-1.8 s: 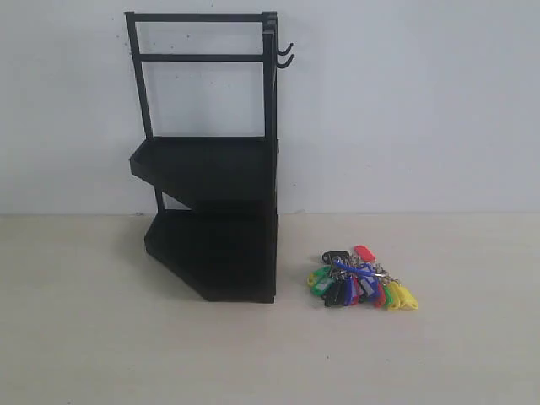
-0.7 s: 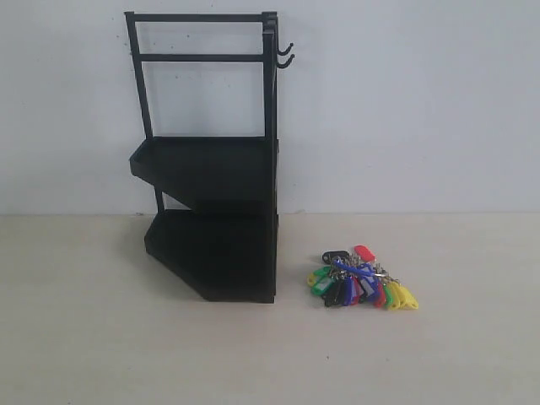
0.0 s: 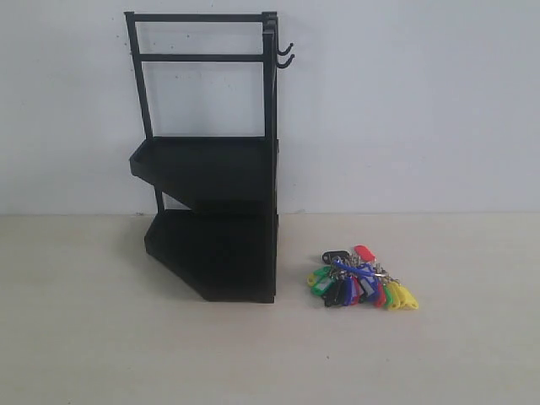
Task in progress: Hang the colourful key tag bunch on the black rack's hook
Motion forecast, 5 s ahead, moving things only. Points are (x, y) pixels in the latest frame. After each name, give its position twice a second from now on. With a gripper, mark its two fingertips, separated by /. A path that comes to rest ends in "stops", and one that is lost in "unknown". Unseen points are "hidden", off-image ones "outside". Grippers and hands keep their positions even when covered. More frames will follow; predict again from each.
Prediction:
colourful key tag bunch: (361, 281) (361, 281) (361, 281) (361, 281) (361, 281) (361, 281) (361, 281) (361, 281) (361, 281) (361, 282) (360, 246)
robot's right gripper: outside outside outside outside outside outside (476, 234)/(476, 234) (374, 249)/(384, 215) (350, 290)/(359, 257) (345, 291)/(357, 261) (354, 272)/(355, 269)

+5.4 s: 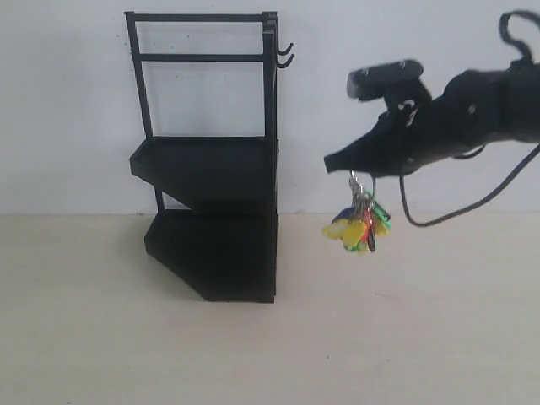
colourful key tag bunch: (359, 211) (376, 171) (387, 144) (373, 165) (361, 174) (356, 147) (337, 127) (314, 115) (289, 133) (284, 136) (283, 135)
robot's right gripper: (357, 161)/(360, 160) (395, 43)/(399, 43) (374, 95)/(377, 94) (379, 109)/(382, 108) (359, 115)/(362, 115) (357, 85)/(360, 85) (337, 72)/(340, 71) (312, 62)/(315, 62) (286, 77)/(289, 77) (279, 77)/(301, 77) (362, 51)/(363, 51)

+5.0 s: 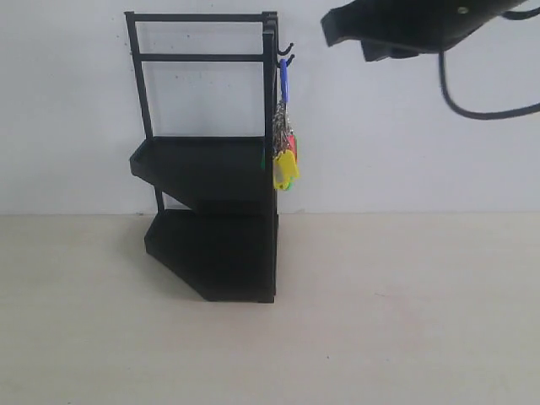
robot's right gripper: (362, 51)/(363, 51) (500, 135)/(500, 135) (537, 119)/(537, 119) outside outside stops

